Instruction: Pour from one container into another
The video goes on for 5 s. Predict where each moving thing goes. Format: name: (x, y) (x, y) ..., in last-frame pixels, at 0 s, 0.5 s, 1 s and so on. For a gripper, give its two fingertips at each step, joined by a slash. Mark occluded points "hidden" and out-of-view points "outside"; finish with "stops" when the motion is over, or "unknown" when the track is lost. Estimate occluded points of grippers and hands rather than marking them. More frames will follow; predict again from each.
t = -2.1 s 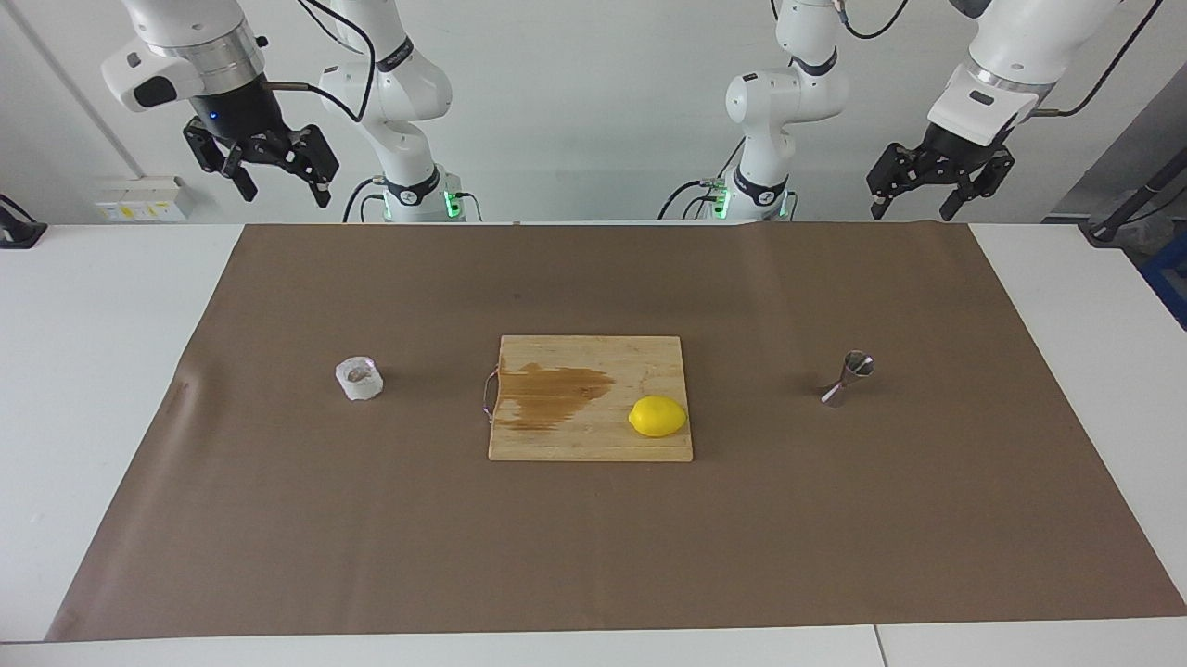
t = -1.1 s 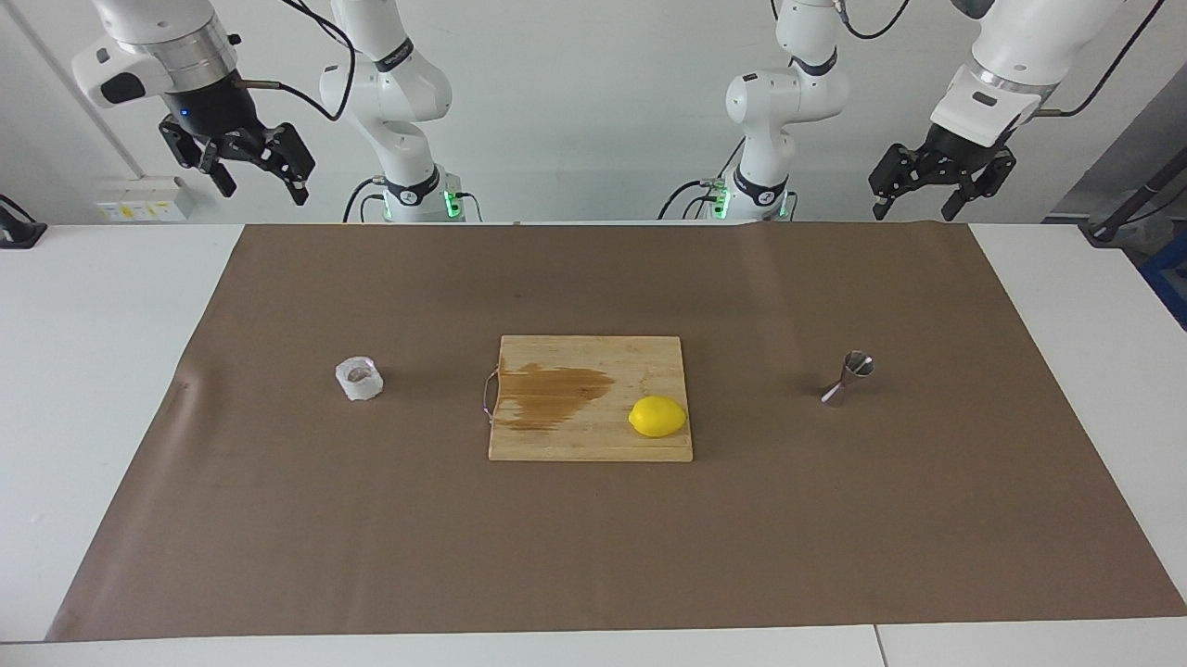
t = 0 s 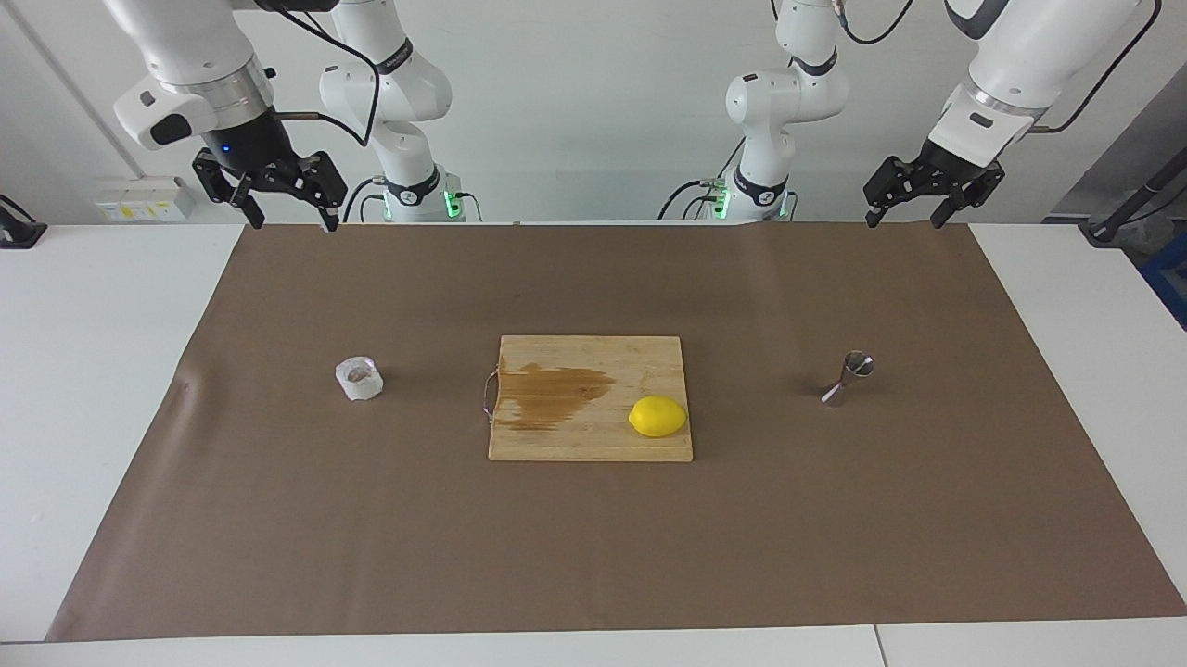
robot's left gripper: (878, 220)/(939, 220) (865, 263)/(909, 259) (872, 296)/(896, 281) (865, 331)/(870, 303) (882, 361)/(872, 323) (883, 378)/(870, 335) (877, 392)/(864, 348) (875, 393)/(861, 349) (873, 394)/(859, 350) (866, 390)/(855, 354) (861, 385)/(853, 360)
robot's right gripper: (258, 223)/(326, 226) (266, 233)/(336, 232) (275, 237)/(343, 236) (269, 238)/(337, 237) (263, 246)/(333, 242) (259, 254)/(329, 236) (262, 264)/(325, 233) (261, 265)/(325, 234) (255, 259)/(319, 229) (243, 238)/(311, 210) (267, 238)/(331, 208)

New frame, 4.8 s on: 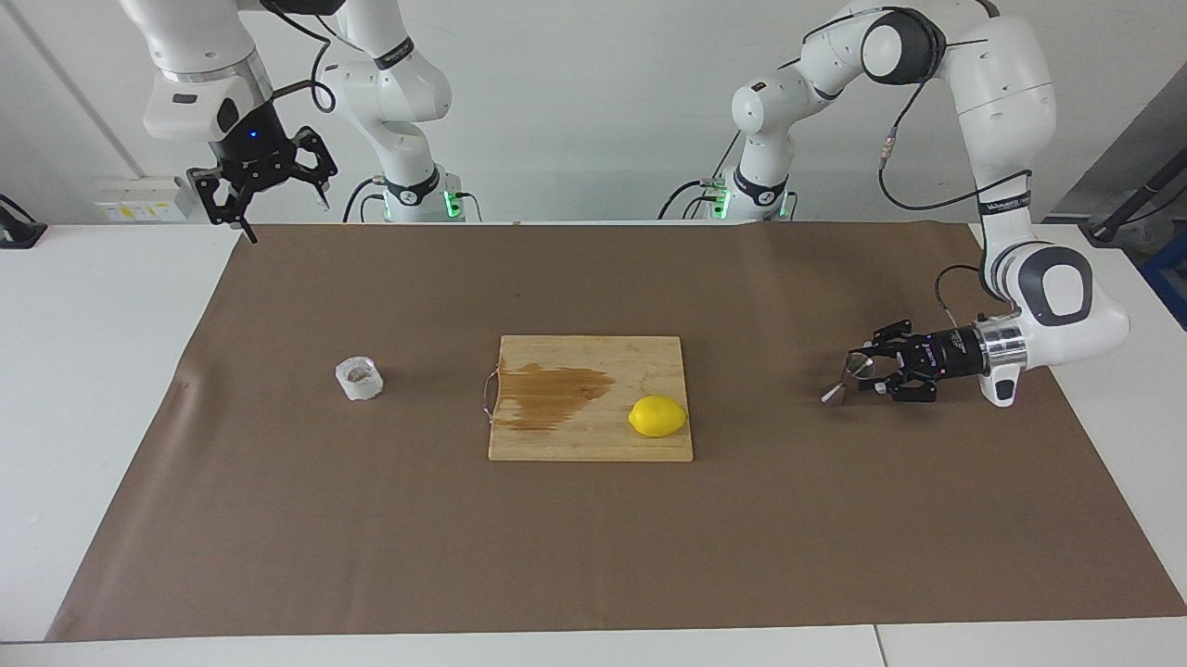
metal jigger: (848, 378) (846, 378) (844, 378) (824, 371) (775, 351) (685, 352) (608, 356) (573, 359) (563, 364) stops
robot's left gripper: (863, 387)/(854, 358) (860, 385)/(853, 360) (856, 382)/(848, 358) (814, 371)/(808, 346) (767, 346)/(760, 319) (685, 353)/(676, 326) (608, 358)/(597, 331) (576, 363)/(567, 337) (570, 368)/(562, 343) stops
robot's right gripper: (249, 237)/(317, 209) (304, 240)/(359, 205) (308, 254)/(354, 214) (305, 283)/(344, 242) (316, 312)/(350, 272) (331, 350)/(361, 309) (335, 366)/(360, 325) (340, 388)/(364, 348) (347, 389)/(369, 350) stops

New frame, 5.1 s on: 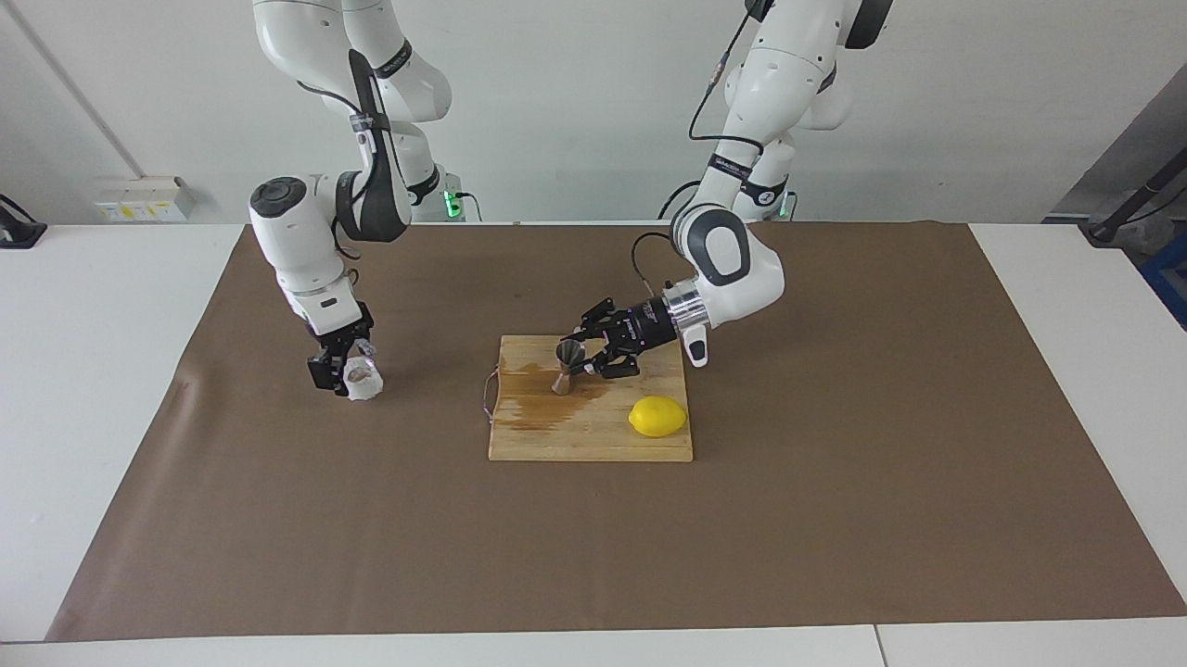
small translucent white cup: (360, 378) (360, 378) (360, 378) (360, 378) (360, 378) (360, 379) (360, 382) (360, 381) (362, 372) (368, 366) (390, 350)
robot's left gripper: (573, 372)/(565, 348) (573, 372)/(565, 348) (582, 380)/(569, 341) (584, 381)/(570, 339) (583, 364)/(567, 320) (604, 341)/(587, 293) (638, 331)/(624, 282) (691, 323)/(686, 279) (738, 328)/(746, 293) (783, 333)/(816, 317) (831, 341)/(876, 337)
robot's right gripper: (345, 394)/(367, 357) (347, 401)/(369, 363) (346, 401)/(368, 364) (340, 401)/(362, 363) (343, 400)/(362, 367) (348, 398)/(363, 371) (350, 396)/(362, 375) (351, 395)/(362, 374) (352, 387)/(362, 365) (363, 381)/(372, 357) (379, 369)/(389, 345)

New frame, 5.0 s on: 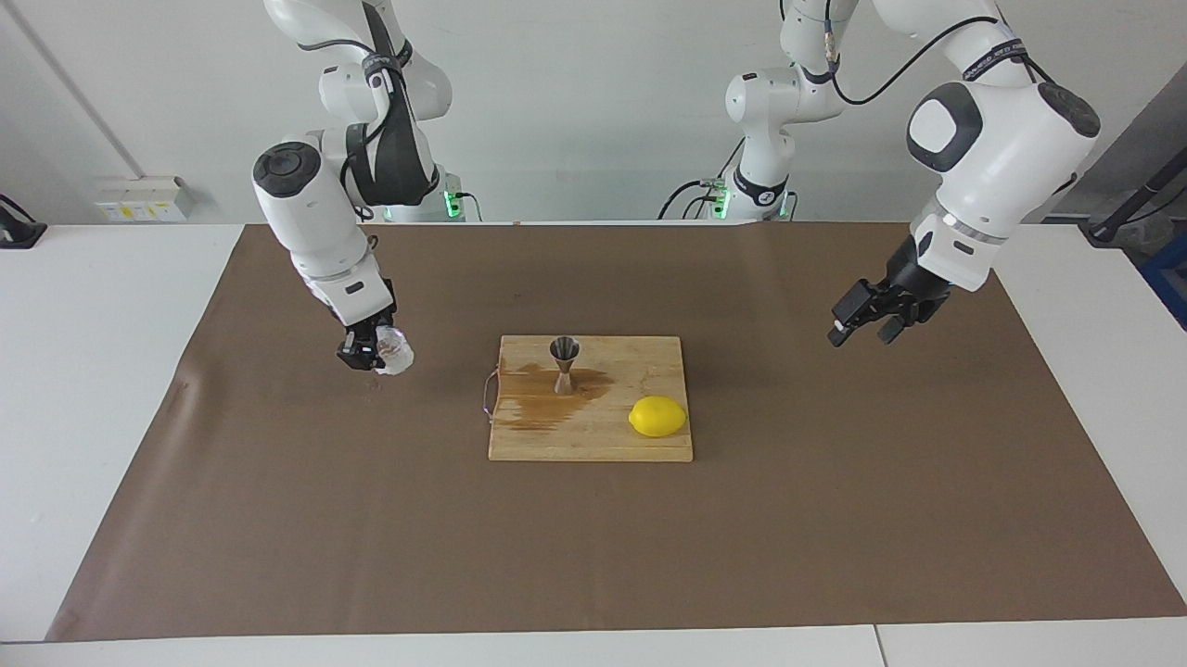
small translucent white cup: (389, 350) (412, 339) (434, 332) (450, 332) (467, 332) (486, 332) (500, 327) (525, 322) (527, 328) stops
robot's left gripper: (828, 341)/(872, 337) (857, 306)/(912, 308) (860, 267)/(918, 266) (864, 229)/(922, 227) (843, 218)/(904, 221) (845, 216)/(906, 221) stops
robot's right gripper: (379, 370)/(389, 345) (393, 358)/(404, 333) (417, 349)/(429, 325) (436, 342)/(447, 317) (456, 346)/(467, 322) (468, 344)/(481, 319) (487, 340)/(500, 316) (513, 334)/(525, 310) (510, 344)/(521, 320) (523, 349)/(532, 326) (521, 350)/(529, 327)

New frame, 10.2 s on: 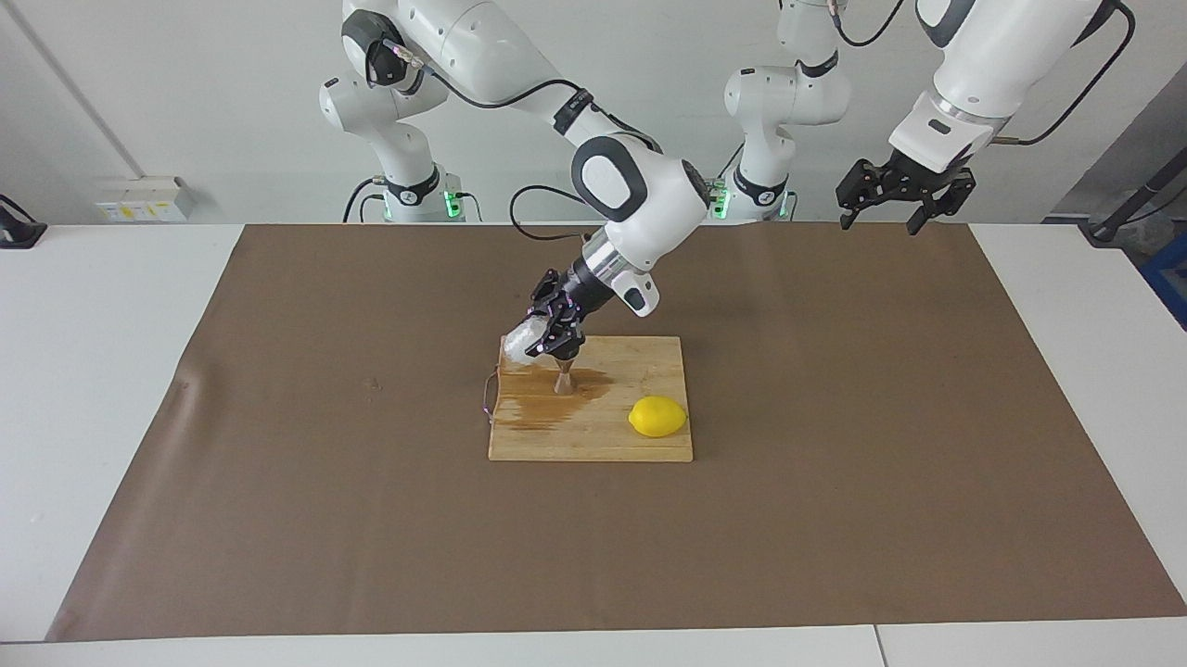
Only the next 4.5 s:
small translucent white cup: (529, 341) (530, 341) (532, 341) (534, 341) (538, 341) (540, 341) (539, 341) (531, 338) (498, 333) (459, 364)
robot's right gripper: (530, 355)/(524, 332) (530, 355)/(524, 331) (536, 355)/(528, 332) (542, 353)/(533, 329) (542, 355)/(532, 332) (544, 356)/(533, 332) (543, 356)/(533, 332) (540, 347)/(531, 324) (500, 345)/(498, 320) (460, 373)/(467, 347)

